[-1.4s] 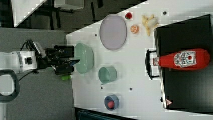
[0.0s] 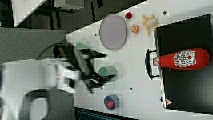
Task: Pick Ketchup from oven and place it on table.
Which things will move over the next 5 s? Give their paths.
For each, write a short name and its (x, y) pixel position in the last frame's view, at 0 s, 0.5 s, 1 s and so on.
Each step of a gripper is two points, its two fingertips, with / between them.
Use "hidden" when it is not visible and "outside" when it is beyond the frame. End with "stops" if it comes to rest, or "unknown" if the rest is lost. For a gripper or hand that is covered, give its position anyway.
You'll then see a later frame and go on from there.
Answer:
red plush ketchup bottle: (183, 60) (183, 60) (183, 60) (183, 61) (183, 62) (177, 63) (141, 59) (101, 54) (86, 55) (99, 61) (115, 65)
black two-finger gripper: (115, 76)/(106, 56) (145, 74)/(139, 51) (166, 72)/(162, 48) (172, 71)/(169, 50) (178, 70)/(176, 53) (177, 71)/(176, 55) (143, 65)/(140, 51) (107, 59)/(100, 47) (93, 59)/(85, 48) (105, 64)/(97, 55) (121, 68)/(114, 60)

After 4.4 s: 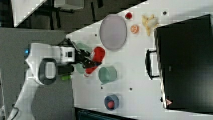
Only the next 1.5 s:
red plush ketchup bottle: (95, 60) (112, 64) (124, 68) (131, 71)
black two-finger gripper: (101, 63)/(94, 54) (118, 67)/(111, 59) (127, 72)/(121, 62) (132, 75)/(127, 64)

